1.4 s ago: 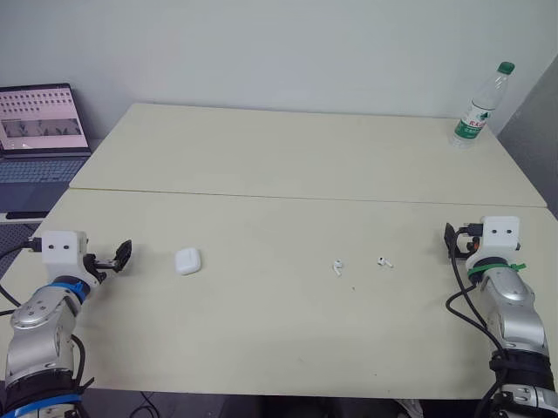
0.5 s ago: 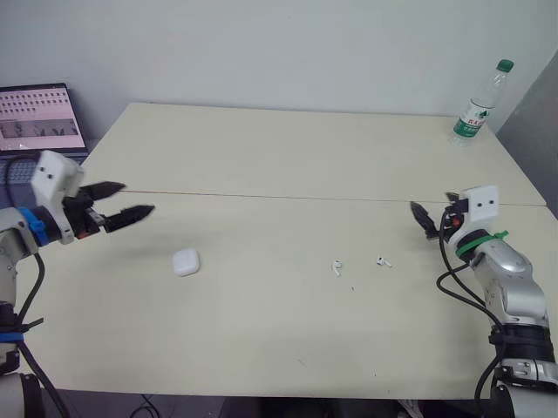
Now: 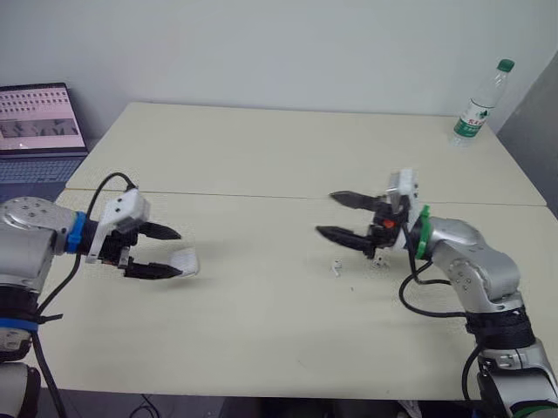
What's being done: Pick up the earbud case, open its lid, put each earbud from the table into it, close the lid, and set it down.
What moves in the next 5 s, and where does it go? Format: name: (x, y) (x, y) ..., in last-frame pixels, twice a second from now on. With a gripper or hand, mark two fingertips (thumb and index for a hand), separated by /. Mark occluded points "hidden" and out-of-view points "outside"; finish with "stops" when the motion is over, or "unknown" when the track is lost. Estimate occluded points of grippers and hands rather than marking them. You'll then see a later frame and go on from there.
white earbud case: (187, 261) (188, 261) (189, 261) (205, 245) (232, 217) (258, 190) (267, 183) (269, 186) (269, 192) (269, 199) (267, 207)
left gripper: (181, 237)/(183, 273) (185, 242)/(187, 274) (189, 247)/(192, 275) (207, 231)/(209, 260) (233, 202)/(234, 234) (260, 172)/(259, 209) (263, 165)/(268, 208) (264, 169)/(269, 210) (268, 177)/(268, 208) (271, 185)/(267, 206) (269, 196)/(269, 214)
right gripper: (316, 228)/(329, 194) (305, 240)/(316, 203) (295, 253)/(303, 212) (281, 245)/(290, 210) (265, 223)/(275, 200) (249, 202)/(261, 191) (253, 196)/(263, 188) (258, 198)/(269, 189) (262, 203)/(273, 191) (265, 208)/(278, 193) (284, 212)/(301, 193)

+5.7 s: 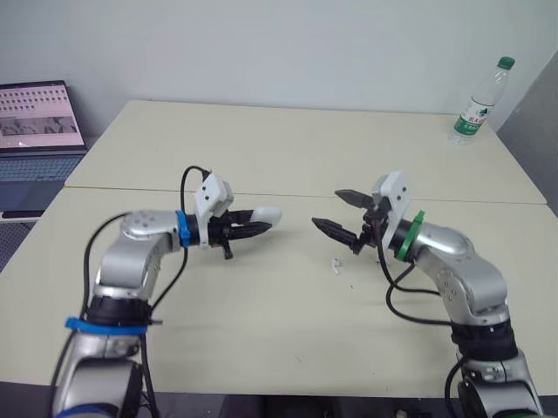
white earbud case: (265, 218) (285, 221) (291, 219) (289, 215) (294, 209) (250, 202) (240, 207) stops
left gripper: (265, 212)/(272, 226) (282, 218)/(293, 229) (288, 215)/(298, 227) (286, 212)/(297, 224) (290, 210)/(303, 220) (246, 206)/(262, 209) (235, 210)/(252, 212) stops
right gripper: (311, 219)/(334, 192) (299, 223)/(322, 192) (296, 226)/(320, 195) (294, 219)/(317, 188) (303, 205)/(327, 180) (368, 225)/(396, 209) (387, 221)/(418, 211) (393, 221)/(425, 212) (397, 223)/(429, 215) (393, 223)/(425, 214) (391, 224)/(422, 213)

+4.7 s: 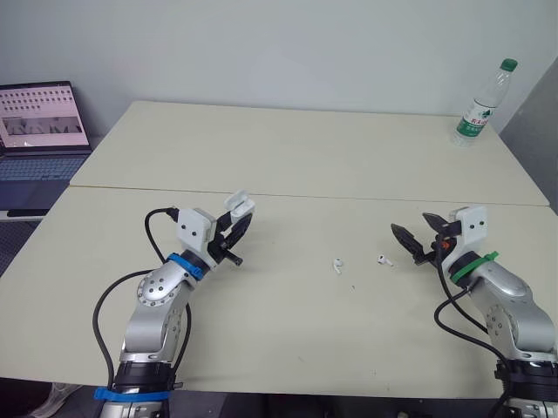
white earbud case: (240, 207) (240, 207) (240, 209) (240, 210) (241, 211) (241, 211) (241, 211) (242, 217) (241, 221) (239, 224) (236, 226)
left gripper: (235, 210)/(252, 212) (235, 210)/(253, 212) (236, 211)/(253, 214) (237, 213)/(254, 216) (237, 213)/(254, 217) (237, 213)/(254, 217) (237, 213)/(254, 217) (238, 220)/(254, 223) (237, 225)/(254, 228) (234, 227)/(252, 230) (232, 229)/(249, 233)
right gripper: (391, 224)/(422, 213) (391, 224)/(422, 213) (391, 226)/(422, 216) (391, 228)/(422, 218) (391, 230)/(422, 219) (391, 229)/(422, 219) (391, 233)/(420, 218) (350, 260)/(374, 241) (324, 277)/(345, 256) (320, 277)/(339, 258) (316, 278)/(333, 260)
human hand: outside outside outside outside (2, 174)/(15, 159) (53, 172)/(46, 164) (75, 173)/(71, 169) (75, 175)/(74, 170) (75, 177)/(76, 171) outside outside

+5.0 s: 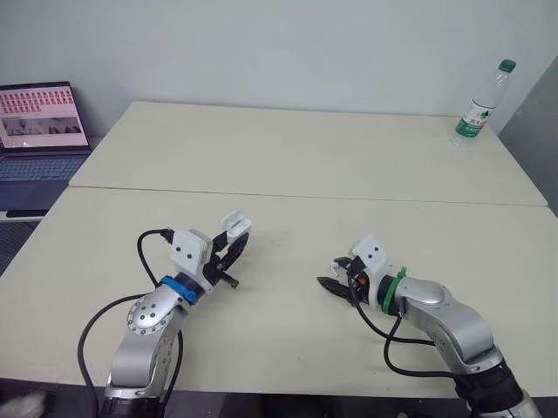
white earbud case: (236, 226) (237, 225) (239, 223) (245, 221) (247, 221) (247, 222) (247, 222) (252, 218) (264, 208) (276, 199) (276, 199)
white earbud: (335, 267) (338, 268) (384, 273) (472, 293) (502, 307) (505, 310) (491, 306) (448, 284) (363, 235) (277, 185) (273, 193)
left gripper: (232, 229)/(249, 233) (232, 228)/(249, 231) (235, 226)/(252, 229) (241, 224)/(258, 227) (243, 225)/(260, 227) (242, 226)/(260, 229) (242, 226)/(260, 229) (247, 222)/(265, 225) (260, 212)/(277, 216) (273, 202)/(289, 207) (273, 202)/(288, 209)
right gripper: (316, 278)/(333, 260) (324, 273)/(333, 263) (373, 276)/(376, 267) (463, 299)/(462, 288) (493, 313)/(491, 294) (497, 317)/(495, 294) (485, 313)/(484, 297) (442, 289)/(443, 280) (357, 238)/(361, 230) (271, 187)/(279, 181) (266, 195)/(275, 188)

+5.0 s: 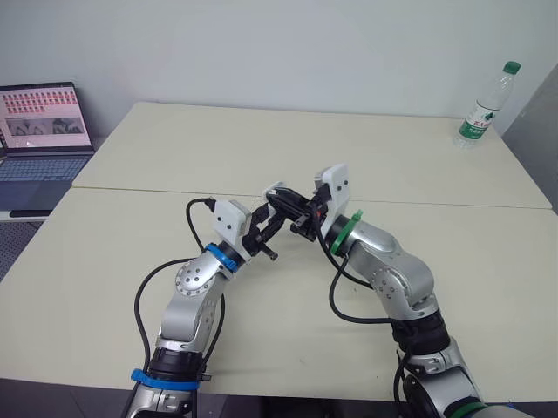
white earbud case: (276, 199) (279, 204) (274, 206) (271, 207) (269, 209) (267, 210) (266, 210) (265, 211) (267, 214) stops
white earbud: (273, 193) (276, 201) (271, 209) (268, 212) (266, 213) (265, 214) (264, 215) (262, 216) (265, 218) stops
white earbud: hidden hidden (385, 262) (385, 262) (385, 262) (384, 262) (384, 261) (384, 260) (460, 286) (493, 300) (490, 299)
left gripper: (273, 202)/(288, 209) (276, 207)/(290, 214) (270, 209)/(286, 214) (266, 211)/(283, 215) (264, 212)/(281, 217) (263, 213)/(280, 217) (262, 214)/(278, 217) (261, 214)/(277, 218) (263, 217)/(280, 221) stops
right gripper: (266, 195)/(275, 188) (269, 203)/(277, 196) (304, 209)/(315, 197) (354, 230)/(364, 214) (414, 260)/(420, 242) (402, 262)/(407, 247) (389, 263)/(393, 251) (377, 265)/(379, 256) (452, 291)/(452, 280) (485, 306)/(483, 284) (485, 304)/(484, 294)

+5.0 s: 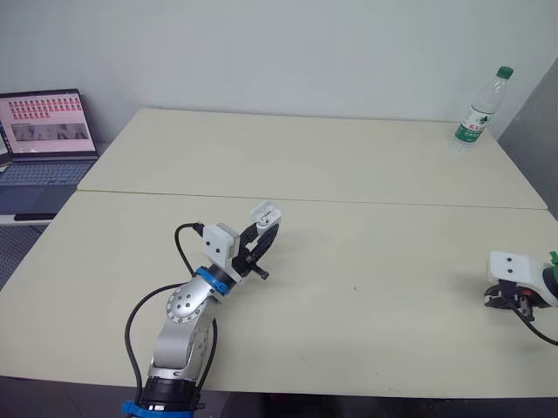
white earbud case: (266, 217) (269, 212) (280, 206) (287, 201) (287, 202) (290, 206) (296, 215) (303, 224) (306, 231) (303, 235) (306, 259)
white earbud: (264, 221) (267, 217) (278, 210) (285, 205) (285, 206) (288, 211) (294, 219) (300, 227) hidden hidden hidden
white earbud: (490, 299) (366, 213) (323, 192) (295, 181) (294, 193) (296, 205) (303, 214) (309, 223) hidden hidden hidden
left gripper: (262, 221)/(279, 224) (265, 216)/(282, 219) (276, 210)/(293, 215) (282, 205)/(300, 210) (283, 206)/(300, 211) (286, 209)/(302, 216) (292, 216)/(307, 224) (297, 223)/(312, 232) (301, 226)/(315, 236) (298, 233)/(311, 242) (308, 259)/(314, 264)
right gripper: (485, 304)/(484, 294) (361, 219)/(365, 209) (316, 195)/(323, 186) (288, 183)/(296, 176) (288, 194)/(297, 184) (288, 201)/(299, 190) (290, 203)/(297, 195) (291, 205)/(296, 199) (299, 211)/(303, 206) (334, 192)/(339, 175) (343, 272)/(352, 230)

